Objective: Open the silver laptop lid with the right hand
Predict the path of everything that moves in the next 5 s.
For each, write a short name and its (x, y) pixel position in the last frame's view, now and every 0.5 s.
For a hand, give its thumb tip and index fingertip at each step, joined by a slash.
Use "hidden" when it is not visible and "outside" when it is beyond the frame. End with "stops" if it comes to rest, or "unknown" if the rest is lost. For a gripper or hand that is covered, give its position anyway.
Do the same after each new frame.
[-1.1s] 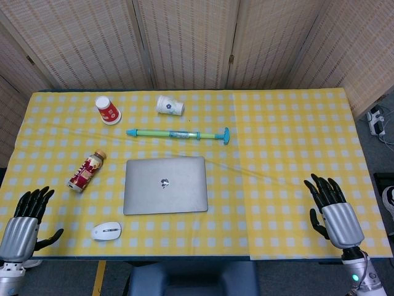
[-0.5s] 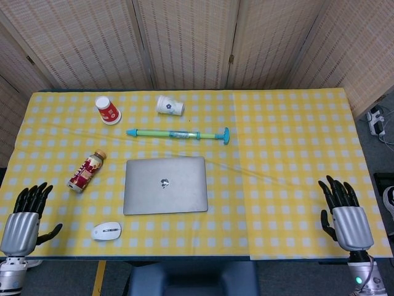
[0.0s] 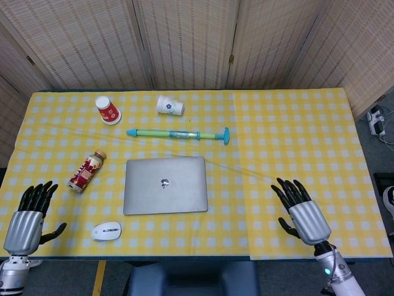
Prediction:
silver laptop: (166, 186) (166, 186) (166, 186) (166, 185) (166, 184) (166, 181) (165, 176) (165, 175) (165, 173) stops
left hand: (65, 224)/(57, 184) (61, 228)/(52, 189) (58, 231)/(48, 191) (57, 230)/(47, 191) (57, 230)/(47, 191) (60, 230)/(51, 191) (65, 231)/(58, 191) (94, 229)/(100, 197) (121, 222)/(137, 202) (129, 216)/(144, 199) (130, 216)/(145, 199)
right hand: (280, 218)/(272, 186) (209, 222)/(190, 194) (174, 219)/(153, 194) (164, 215)/(143, 191) (164, 212)/(144, 188) (164, 209)/(144, 186) (163, 205)/(144, 184) (163, 202)/(144, 180) (163, 199)/(144, 178) (162, 196)/(144, 175) (163, 190)/(147, 168)

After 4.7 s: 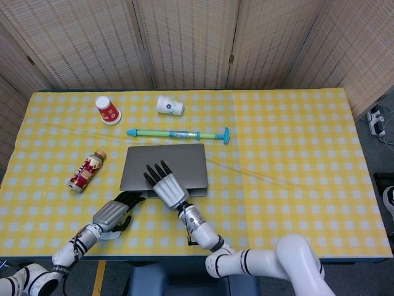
silver laptop: (165, 171) (164, 170) (164, 170) (164, 170) (164, 167) (163, 163) (163, 158) stops
left hand: (130, 216)/(145, 199) (130, 216)/(145, 199) (130, 216)/(145, 199) (130, 216)/(145, 199) (130, 215)/(145, 198) (130, 215)/(145, 198) (130, 215)/(145, 198) (129, 215)/(144, 198) (128, 215)/(143, 197) (123, 209)/(138, 190) (98, 194)/(109, 170)
right hand: (162, 195)/(144, 173) (164, 186)/(148, 164) (170, 170)/(156, 146) (178, 152)/(166, 128) (184, 141)/(174, 116) (189, 132)/(181, 105) (196, 124)/(191, 94) (199, 121)/(196, 91) (205, 120)/(200, 90) (236, 126)/(228, 93) (281, 151)/(275, 118)

